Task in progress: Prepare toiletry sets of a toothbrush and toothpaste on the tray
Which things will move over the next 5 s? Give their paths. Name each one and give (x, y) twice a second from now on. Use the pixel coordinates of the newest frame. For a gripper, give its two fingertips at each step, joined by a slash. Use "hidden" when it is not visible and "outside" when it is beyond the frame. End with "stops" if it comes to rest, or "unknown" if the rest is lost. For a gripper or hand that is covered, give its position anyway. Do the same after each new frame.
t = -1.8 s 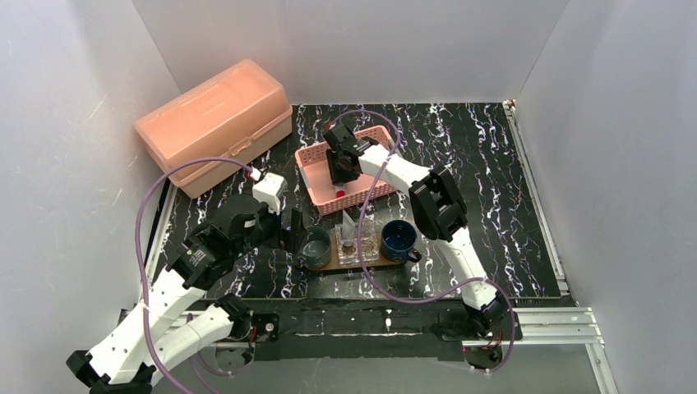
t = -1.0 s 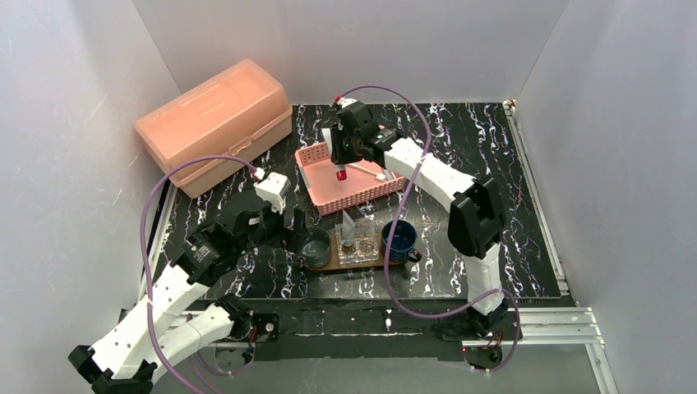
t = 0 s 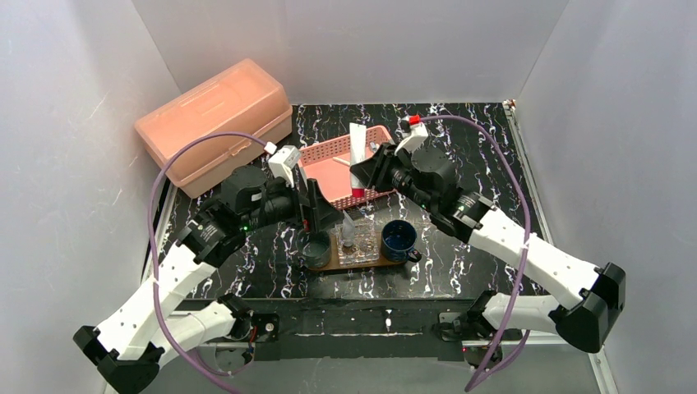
white toothpaste tube with red cap: (357, 160) (350, 162) (346, 162) (344, 164) (346, 166) (348, 180) (349, 200) (351, 225) (347, 243) (338, 253) (334, 258)
robot's left gripper: (320, 204)/(343, 214) (333, 199)/(352, 207) (340, 196)/(357, 202) (348, 195)/(356, 199) (352, 198)/(356, 199) (354, 211)/(357, 213) (349, 232)/(351, 236) (342, 262)/(341, 266) (331, 279)/(328, 284) (325, 285)/(321, 292) (322, 290)/(318, 297)
robot's right gripper: (352, 166)/(360, 165) (342, 170)/(351, 171) (337, 170)/(344, 171) (337, 172)/(344, 173) (339, 174)/(348, 175) (345, 174)/(365, 171) (355, 177)/(379, 163) (360, 214)/(373, 182) (363, 246)/(365, 208) (350, 250)/(348, 220) (343, 247)/(341, 235)

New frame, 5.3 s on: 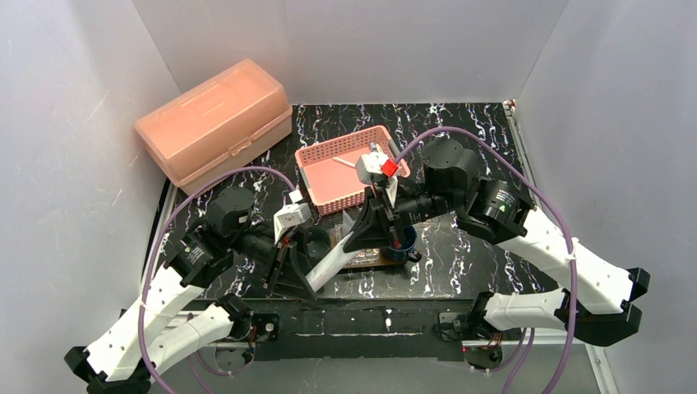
white toothpaste tube with red cap: (333, 260) (339, 255) (347, 249) (364, 239) (369, 226) (364, 220) (362, 220) (360, 224) (361, 228) stops
robot's left gripper: (322, 291)/(318, 298) (331, 268)/(327, 289) (314, 237)/(327, 262) (300, 229)/(320, 252) (292, 229)/(316, 249) stops
robot's right gripper: (342, 247)/(342, 247) (343, 246)/(343, 246) (352, 238)/(352, 237) (371, 228)/(371, 228) (371, 211)/(371, 211) (363, 209)/(363, 209) (361, 205)/(361, 205) (361, 211)/(361, 211) (362, 215)/(362, 215) (362, 221)/(362, 221) (358, 223)/(365, 217)

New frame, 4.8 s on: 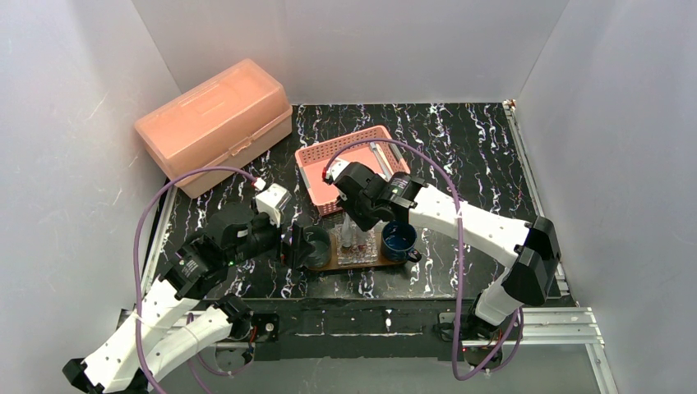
robot's right gripper: (360, 222)/(362, 220) (353, 215)/(364, 205) (352, 185)/(367, 175) (357, 179)/(376, 167) (350, 182)/(371, 169) (350, 179)/(370, 166) (351, 179)/(370, 166) (356, 177)/(362, 173) (358, 177)/(358, 177) (356, 186)/(356, 186) (352, 159)/(353, 159)

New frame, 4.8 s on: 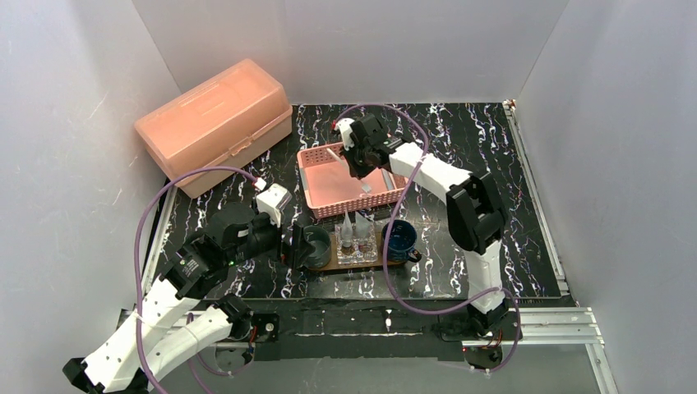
white toothbrush: (348, 170) (348, 145) (355, 156) (364, 186) (359, 209) (356, 223) (356, 230) (353, 232) (353, 233) (352, 228) (352, 216)
robot's left gripper: (291, 227)/(316, 246) (292, 227)/(317, 246) (297, 231)/(321, 249) (304, 220)/(330, 233) (310, 214)/(336, 222) (313, 207)/(333, 207) (324, 213)/(335, 210) (326, 219)/(332, 217) (327, 222)/(329, 221) (325, 219)/(326, 219) (318, 205)/(319, 205)
robot's right gripper: (353, 172)/(354, 172) (353, 148)/(353, 148) (362, 156)/(362, 156) (373, 192)/(373, 191) (365, 216)/(365, 215) (363, 226)/(363, 226) (354, 232)/(354, 232) (354, 233)/(354, 233) (353, 234)/(353, 234) (356, 232)/(367, 212) (367, 215)/(387, 199)

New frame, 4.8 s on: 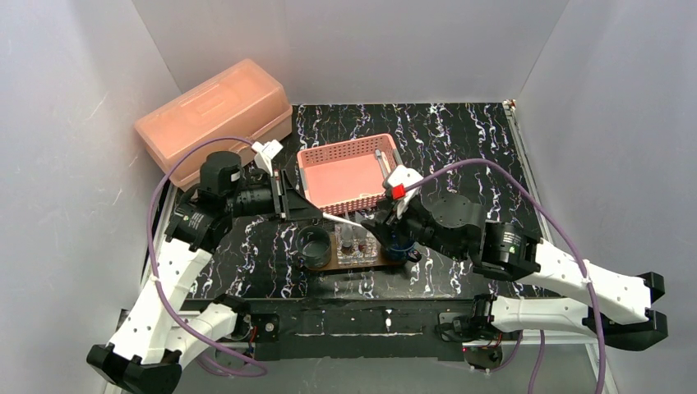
white toothbrush: (351, 223) (354, 208) (357, 193) (355, 198) (351, 207) (351, 207) (351, 209) (350, 209) (352, 211) (364, 229) (378, 237)
robot's left gripper: (320, 212)/(321, 212) (319, 199)/(320, 198) (323, 188)/(324, 187) (318, 195)/(317, 195) (315, 200)/(315, 201) (315, 202)/(314, 203) (315, 202)/(315, 203) (318, 206)/(318, 207) (305, 214)/(318, 218) (294, 218)/(313, 224) (291, 219)/(313, 225)
robot's right gripper: (361, 221)/(376, 202) (384, 209)/(402, 199) (388, 210)/(402, 205) (387, 208)/(395, 202) (384, 208)/(387, 201) (376, 210)/(378, 206) (375, 212)/(376, 210) (374, 215)/(375, 213) (373, 208)/(377, 205) (369, 223)/(375, 219) (385, 239)/(391, 234)

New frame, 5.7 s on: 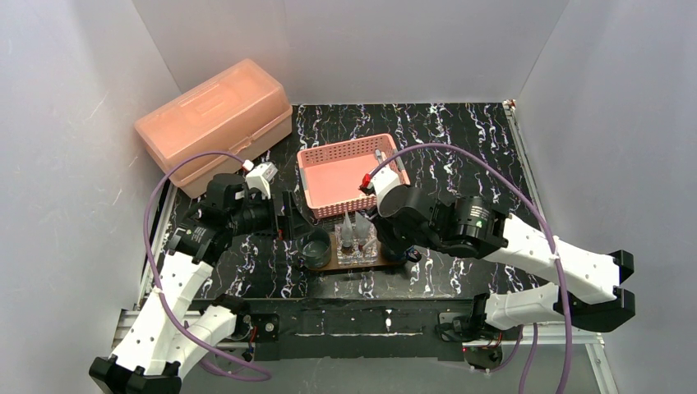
robot's right gripper: (378, 236)/(384, 231) (373, 240)/(379, 235) (374, 243)/(380, 239) (375, 244)/(382, 240) (375, 244)/(381, 241) (374, 244)/(380, 241) (372, 245)/(383, 240) (376, 231)/(389, 225) (373, 196)/(387, 190) (379, 173)/(394, 168) (372, 177)/(389, 171)

